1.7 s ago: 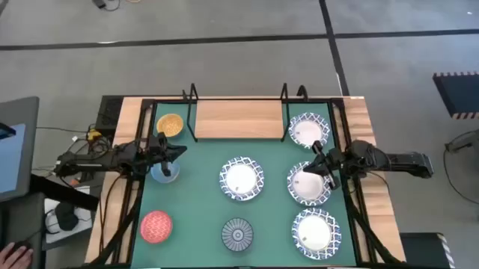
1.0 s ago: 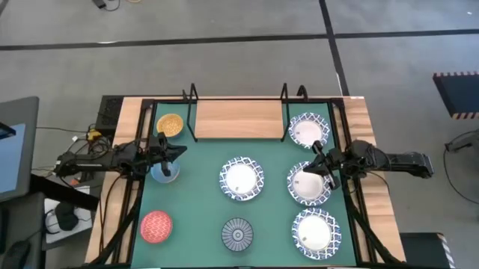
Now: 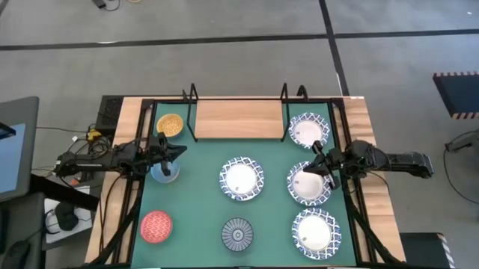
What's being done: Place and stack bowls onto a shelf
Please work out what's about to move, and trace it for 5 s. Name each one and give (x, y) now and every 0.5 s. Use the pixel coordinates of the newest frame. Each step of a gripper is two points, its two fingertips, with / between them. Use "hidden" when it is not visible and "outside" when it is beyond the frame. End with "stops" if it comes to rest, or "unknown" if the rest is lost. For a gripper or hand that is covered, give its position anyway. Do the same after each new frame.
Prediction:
blue and white patterned plate: (309, 131) (309, 131) (309, 131) (309, 131) (309, 131) (309, 131) (309, 131) (310, 130) (311, 122) (311, 111) (309, 103)
robot's left gripper: (187, 148)/(187, 148) (184, 135)/(184, 135) (191, 125)/(191, 125) (209, 113)/(211, 114) (230, 103)/(233, 106) (241, 111)/(242, 115) (240, 111)/(242, 115) (242, 112)/(244, 115) (243, 116)/(247, 121) (243, 112)/(248, 118) (243, 112)/(248, 118)
robot's right gripper: (304, 171)/(303, 169) (304, 171)/(303, 169) (309, 163)/(308, 162) (308, 125)/(308, 125) (310, 120)/(310, 120) (315, 127)/(326, 130) (321, 136)/(331, 138) (325, 133)/(325, 133) (327, 123)/(327, 123) (329, 110)/(329, 110) (323, 101)/(324, 101)

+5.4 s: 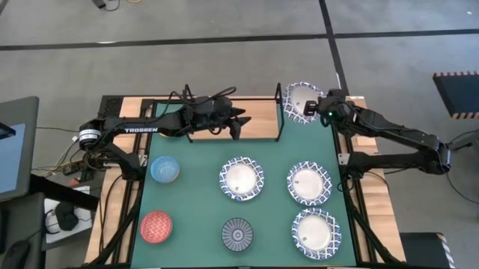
blue and white patterned plate: (304, 103) (295, 96) (279, 95) (252, 104) (249, 110) (262, 103) (259, 108) (255, 114) (262, 117) stops
robot's left gripper: (246, 111)/(251, 117) (247, 114)/(251, 121) (237, 125)/(241, 132) (218, 136)/(223, 143) (211, 137)/(216, 143) (210, 134)/(216, 141) (211, 134)/(216, 141) (211, 135)/(216, 142) (218, 134)/(223, 141) (226, 133)/(229, 140) (235, 151)/(235, 155)
robot's right gripper: (318, 97)/(318, 97) (313, 94)/(313, 94) (302, 85)/(302, 85) (261, 101)/(261, 101) (259, 101)/(260, 101) (274, 93)/(274, 93) (264, 103)/(265, 103) (268, 96)/(273, 94) (284, 105)/(290, 101) (307, 156)/(311, 152) (310, 165)/(315, 161)

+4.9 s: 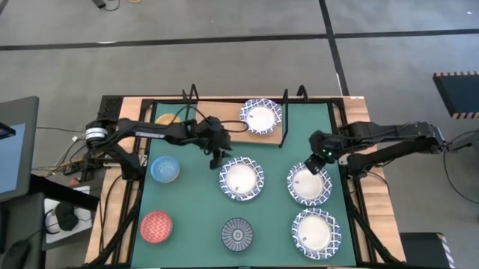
blue and white patterned plate: (309, 184) (309, 184) (309, 184) (310, 183) (308, 183) (298, 170) (284, 153) (277, 151) (277, 132) (281, 105) (282, 97)
robot's left gripper: (233, 150)/(233, 156) (238, 146)/(238, 146) (245, 128)/(245, 128) (249, 121)/(249, 121) (253, 122)/(254, 125) (265, 134)/(267, 139) (270, 134)/(271, 139) (269, 137)/(269, 138) (267, 118)/(267, 118) (265, 92)/(265, 92) (266, 85)/(266, 85)
robot's right gripper: (310, 165)/(314, 161) (310, 164)/(315, 160) (309, 161)/(314, 156) (309, 171)/(316, 164) (313, 170)/(318, 165) (309, 159)/(310, 159) (296, 140)/(296, 140) (288, 138)/(289, 137) (292, 123)/(298, 118) (304, 116)/(311, 114) (300, 104)/(304, 104)

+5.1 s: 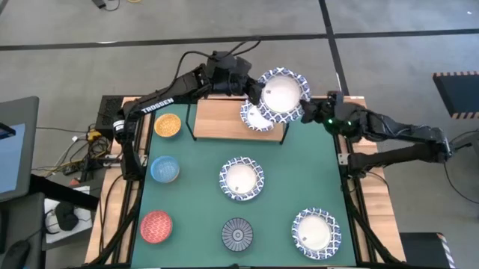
blue and white patterned plate: (260, 114) (260, 115) (259, 116) (259, 116) (260, 116) (260, 116) (263, 117) (266, 117) (270, 117) stops
blue and white patterned plate: (282, 95) (272, 102) (262, 109) (258, 112) (259, 113) (260, 114) (263, 114) (266, 114) (270, 114) stops
wooden shelf with black frame: (239, 119) (239, 119) (239, 119) (239, 119) (239, 119) (239, 119) (242, 119) (246, 119) (251, 119) stops
robot's left gripper: (264, 83)/(264, 83) (230, 80)/(235, 83) (225, 80)/(231, 85) (227, 81)/(233, 87) (230, 86)/(235, 92) (229, 99)/(234, 105) (230, 99)/(235, 105) (230, 116)/(234, 122) (236, 134)/(239, 140) (238, 141)/(240, 148) (238, 151)/(240, 158)
robot's right gripper: (299, 101)/(301, 101) (278, 98)/(278, 98) (270, 99)/(270, 99) (269, 98)/(275, 95) (265, 103)/(272, 99) (263, 118)/(267, 114) (262, 113)/(265, 108) (274, 112)/(278, 108) (288, 112)/(292, 107) (285, 132)/(288, 127) (309, 177)/(311, 172)

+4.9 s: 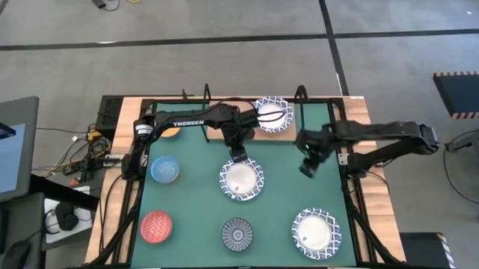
blue and white patterned plate: (316, 234) (316, 234) (316, 234) (314, 232) (287, 203) (270, 164) (272, 141) (274, 117) (274, 104) (271, 108) (269, 111)
robot's left gripper: (237, 149)/(240, 156) (245, 161)/(247, 168) (248, 163)/(251, 170) (244, 163)/(246, 171) (245, 163)/(247, 170) (254, 157)/(256, 165) (253, 151)/(253, 151) (255, 110)/(255, 110) (256, 109)/(256, 109) (252, 108)/(258, 109) (246, 99)/(252, 102)
robot's right gripper: (304, 169)/(308, 164) (316, 204)/(316, 194) (315, 217)/(315, 208) (312, 214)/(312, 214) (296, 190)/(296, 189) (284, 156)/(284, 156) (281, 144)/(282, 142) (286, 119)/(291, 113) (293, 116)/(300, 110) (294, 113)/(301, 108) (295, 120)/(301, 116)

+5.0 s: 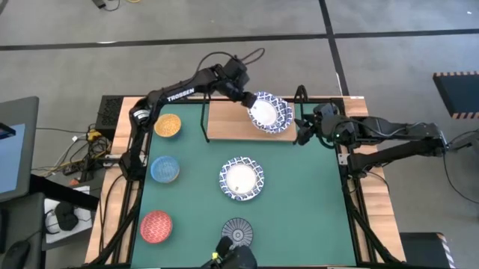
blue and white patterned plate: (269, 111) (269, 112) (269, 112) (277, 111) (278, 111) (279, 113) (281, 113) (279, 114) (276, 115) stops
robot's left gripper: (246, 99)/(252, 102) (250, 102)/(256, 107) (237, 100)/(243, 106) (247, 109)/(253, 114) (251, 97)/(257, 103) (252, 109)/(257, 115) (271, 105)/(275, 113) (270, 109)/(274, 116) (259, 113)/(263, 120) (267, 99)/(272, 106) (246, 103)/(251, 111)
robot's right gripper: (295, 120)/(301, 116) (286, 124)/(292, 120) (282, 123)/(289, 119) (281, 125)/(288, 121) (283, 125)/(290, 121) (284, 117)/(290, 113) (292, 102)/(299, 98) (290, 105)/(297, 102) (291, 105)/(297, 101) (292, 109)/(298, 105) (287, 141)/(293, 137)

